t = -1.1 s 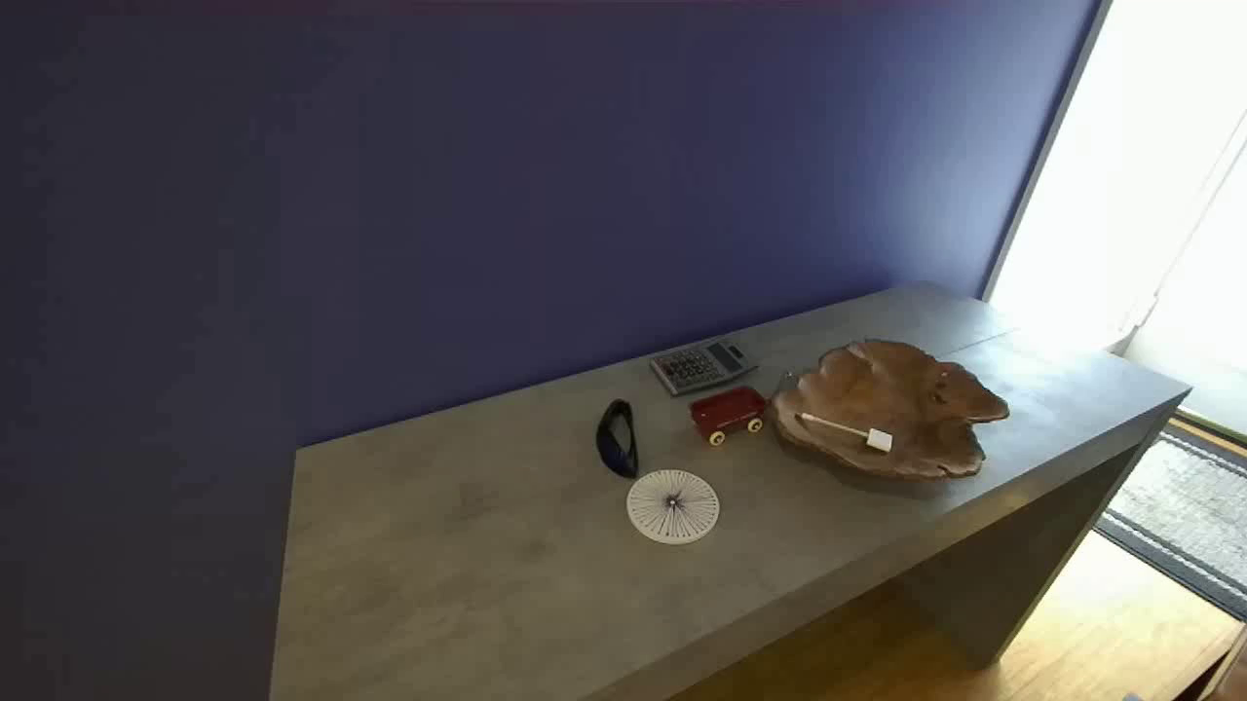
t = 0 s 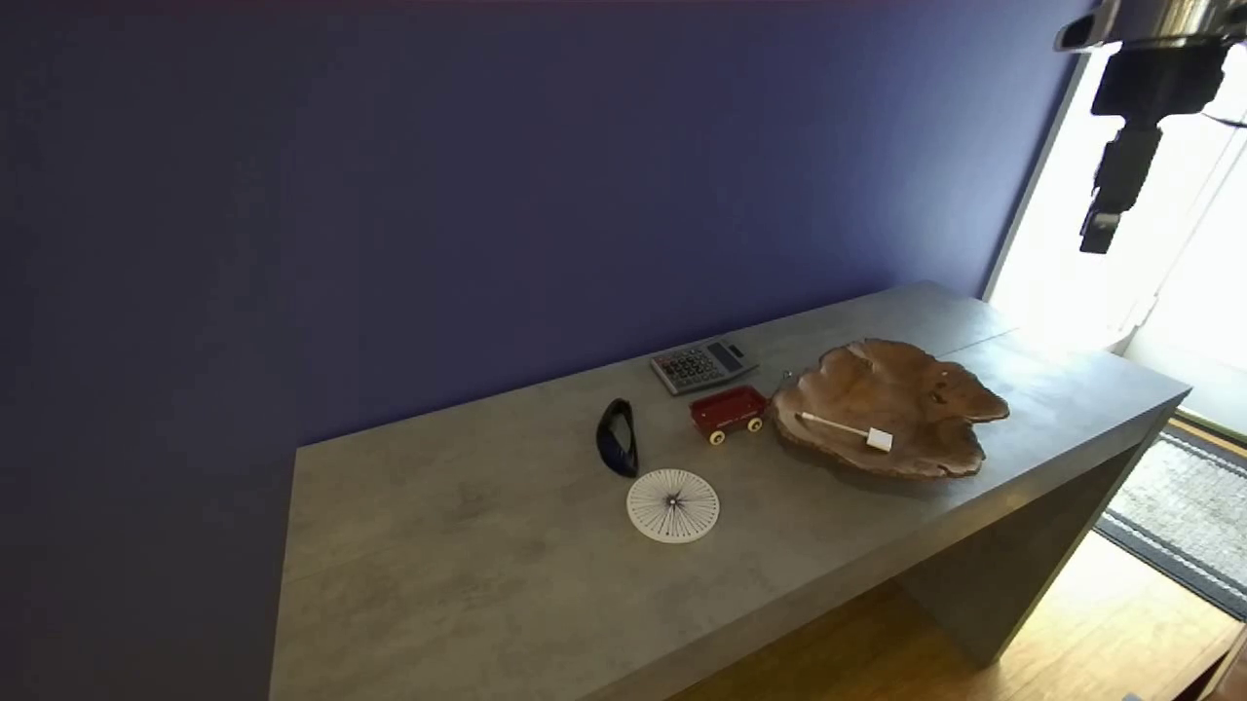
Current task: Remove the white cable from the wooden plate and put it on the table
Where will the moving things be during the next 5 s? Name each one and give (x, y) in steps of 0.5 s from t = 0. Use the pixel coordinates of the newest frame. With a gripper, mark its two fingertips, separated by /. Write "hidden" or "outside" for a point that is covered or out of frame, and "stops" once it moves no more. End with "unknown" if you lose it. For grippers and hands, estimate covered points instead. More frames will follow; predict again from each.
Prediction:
white cable with square adapter: (851, 432) (851, 432) (851, 432) (851, 432) (851, 432) (847, 429) (845, 404) (853, 352) (884, 297) (932, 283) (953, 316)
gripper: (1089, 237)/(1088, 253) (999, 334)/(1002, 364) (972, 343)/(971, 373) (922, 387)/(914, 420) (877, 421)/(869, 441) (840, 430)/(837, 436) (834, 418)/(833, 420) (845, 319)/(844, 321) (870, 292)/(869, 294) (928, 281)/(926, 282) (955, 324)/(954, 324)

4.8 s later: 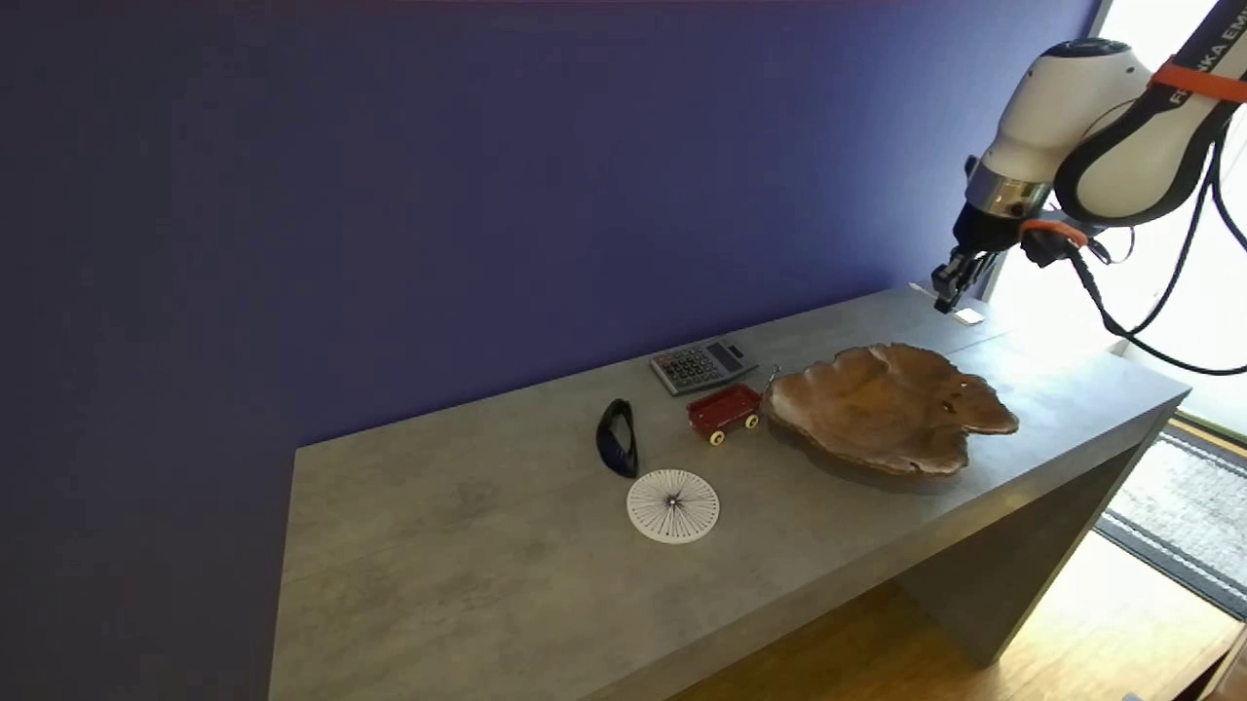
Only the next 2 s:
white cable with square adapter: (949, 306) (959, 331) (964, 352) (966, 365) (966, 368)
gripper: (941, 308)/(939, 309) (961, 335)/(959, 336) (957, 354)/(955, 355) (959, 357)/(948, 363) (936, 298)/(905, 311)

